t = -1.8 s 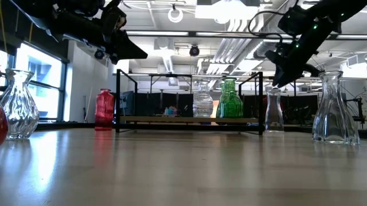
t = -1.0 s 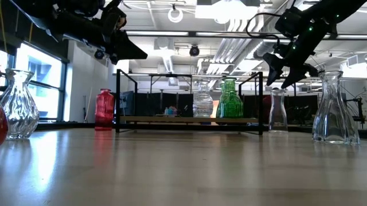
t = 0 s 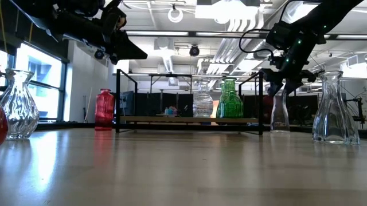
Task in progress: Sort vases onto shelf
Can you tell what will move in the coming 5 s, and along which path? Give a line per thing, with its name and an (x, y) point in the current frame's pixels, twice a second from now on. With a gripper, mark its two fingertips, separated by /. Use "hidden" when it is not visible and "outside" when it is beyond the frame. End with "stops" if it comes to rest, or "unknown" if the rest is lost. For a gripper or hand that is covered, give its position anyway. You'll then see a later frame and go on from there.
clear tapered glass vase: (280, 110) (286, 106) (287, 66) (260, 31) (218, 38) (203, 64) (206, 84) (206, 92) (205, 95) stops
robot's right gripper: (272, 97)/(280, 97) (277, 92)/(285, 92) (281, 52)/(290, 53) (260, 10)/(267, 14) (210, 7)/(215, 13) (194, 51)/(200, 54) (198, 71)/(205, 72) (198, 74)/(206, 75) (198, 80)/(207, 81) (197, 78)/(208, 79) (198, 53)/(206, 54)

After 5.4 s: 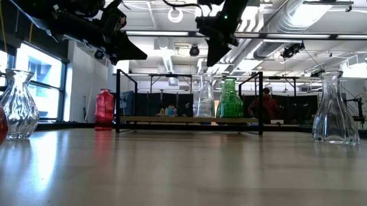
robot's left gripper: (147, 57)/(147, 57) (147, 56)/(147, 56) (147, 56)/(147, 56) (147, 56)/(147, 56) (147, 56)/(147, 56) (147, 58)/(147, 58) (147, 58)/(147, 58) (147, 57)/(147, 57) (134, 50)/(134, 50) (67, 49)/(64, 45) (39, 57)/(25, 43)
robot's right gripper: (209, 67)/(210, 67) (210, 89)/(210, 89) (209, 91)/(210, 91) (208, 91)/(209, 91) (209, 91)/(209, 91) (208, 90)/(208, 90) (199, 67)/(199, 67) (186, 57)/(186, 57) (173, 58)/(173, 58) (174, 60)/(174, 60) (174, 61)/(174, 61)

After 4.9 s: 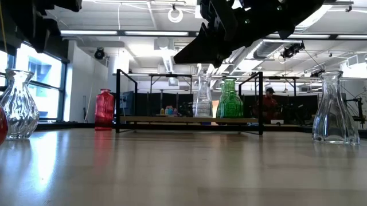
clear round textured vase: (19, 104) (19, 104) (19, 104) (21, 104) (47, 104) (110, 102) (163, 103) (174, 111) stops
robot's left gripper: (41, 53)/(30, 39) (42, 68)/(25, 61) (31, 78)/(16, 73) (24, 74)/(23, 74) (49, 72)/(48, 72) (119, 72)/(119, 72) (162, 82)/(162, 82) (171, 88)/(171, 88) (173, 89)/(173, 88) (176, 89)/(176, 87) (179, 87)/(179, 84)
robot's right gripper: (174, 61)/(174, 61) (174, 61)/(174, 61) (175, 63)/(175, 63) (175, 63)/(175, 63) (176, 64)/(176, 64) (193, 57)/(193, 57) (210, 56)/(210, 56) stops

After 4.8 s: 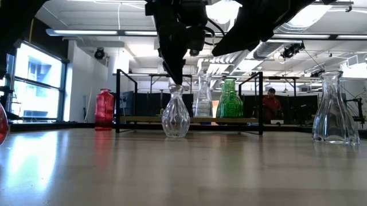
clear round textured vase: (175, 112) (175, 112) (175, 112) (175, 112) (175, 112) (175, 112) (175, 112) (175, 112) (184, 98) (195, 85) (202, 92)
robot's left gripper: (178, 87)/(178, 84) (182, 86)/(181, 83) (189, 73)/(189, 70) (191, 47)/(191, 45) (162, 9)/(162, 9) (141, 13)/(141, 12) (140, 26)/(140, 25) stops
robot's right gripper: (213, 54)/(213, 54) (213, 55)/(213, 55) (212, 54)/(212, 54) (210, 52)/(210, 52) (189, 53)/(193, 57) (177, 77)/(192, 84) (166, 85)/(182, 90) (165, 91)/(175, 94) (169, 75)/(177, 78) (189, 68)/(197, 70) (195, 76)/(203, 77)

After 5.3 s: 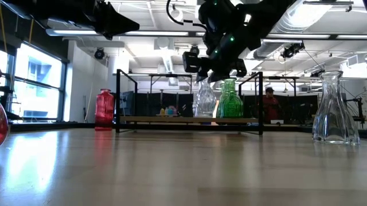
robot's left gripper: (140, 27)/(140, 27) (140, 27)/(140, 27) (140, 27)/(140, 27) (140, 27)/(140, 27) (140, 27)/(140, 27) (140, 27)/(140, 27) (139, 24)/(139, 24) (122, 38)/(122, 38) (97, 72)/(98, 72) (107, 78)/(106, 79) (105, 88)/(105, 89)
robot's right gripper: (199, 80)/(206, 80) (200, 84)/(208, 84) (198, 84)/(208, 85) (198, 83)/(211, 84) (198, 80)/(210, 81) (190, 68)/(202, 68) (172, 49)/(177, 51) (172, 61)/(172, 62) (173, 65)/(173, 65) stops

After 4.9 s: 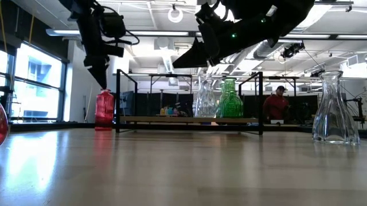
red ribbed bottle vase: (104, 110) (102, 110) (96, 104) (96, 75) (115, 51) (144, 65) (173, 80) (177, 90) (181, 98) stops
robot's left gripper: (106, 86)/(105, 88) (105, 93)/(104, 94) (96, 89)/(96, 89) (96, 55)/(96, 55) (112, 16)/(112, 16) (152, 26)/(152, 26) (173, 63)/(173, 63) (181, 75)/(181, 75) (180, 80)/(180, 81) stops
robot's right gripper: (173, 66)/(173, 66) (173, 66)/(173, 66) (173, 66)/(173, 66) (176, 63)/(176, 63) (191, 47)/(191, 47) (206, 36)/(206, 36) (207, 40)/(207, 40) stops

